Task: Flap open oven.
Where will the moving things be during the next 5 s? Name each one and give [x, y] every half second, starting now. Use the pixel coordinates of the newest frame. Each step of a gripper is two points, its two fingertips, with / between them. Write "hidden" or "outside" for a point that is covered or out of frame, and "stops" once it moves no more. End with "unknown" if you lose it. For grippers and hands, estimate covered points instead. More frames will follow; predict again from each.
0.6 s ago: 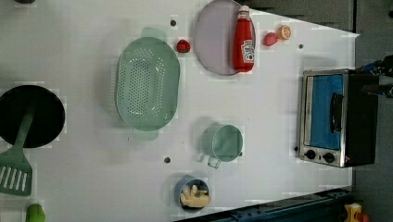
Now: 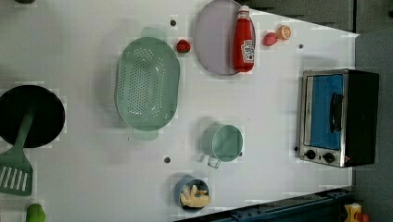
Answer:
blue oven door with black handle: [326, 112] [326, 112] [326, 112] [326, 112] [326, 112] [326, 112] [326, 112] [326, 112] [322, 112] [311, 111] [299, 110]
black robot gripper: outside [381, 147]/[384, 153] outside outside [373, 121]/[375, 122] [351, 116]/[354, 116] [341, 114]/[345, 115] [336, 115]/[339, 115] [326, 115]/[328, 115] [302, 115]/[306, 115] [281, 115]/[285, 116]

